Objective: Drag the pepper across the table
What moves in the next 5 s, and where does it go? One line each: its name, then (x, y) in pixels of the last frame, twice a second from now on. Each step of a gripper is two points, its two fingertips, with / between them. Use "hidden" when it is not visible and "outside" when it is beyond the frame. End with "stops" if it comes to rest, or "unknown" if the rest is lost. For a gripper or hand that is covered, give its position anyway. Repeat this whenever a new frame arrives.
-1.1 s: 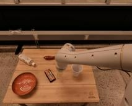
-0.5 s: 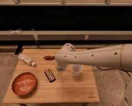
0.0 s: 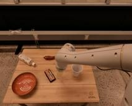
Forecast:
dark red pepper: (50, 58) (50, 58) (50, 58) (50, 58) (50, 58) (50, 58) (50, 58) (50, 58) (51, 59) (53, 60) (57, 61)
robot's right gripper: (58, 78)/(58, 63) (58, 78)/(58, 63) (58, 78)/(58, 63) (55, 72)/(53, 59) (53, 66)/(52, 55) (53, 64)/(51, 54) (53, 62)/(51, 54) (53, 59)/(53, 56) (53, 58)/(53, 58) (56, 60)/(55, 59) (60, 61)/(60, 60)

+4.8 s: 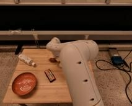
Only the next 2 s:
dark red pepper: (55, 60) (60, 61) (63, 61) (66, 61) (68, 61)
white sponge block: (63, 64) (64, 65) (65, 65) stops
robot's right gripper: (58, 60)/(58, 60) (63, 61)/(63, 60) (66, 61)/(66, 60) (70, 64)/(69, 58) (72, 66)/(72, 56)

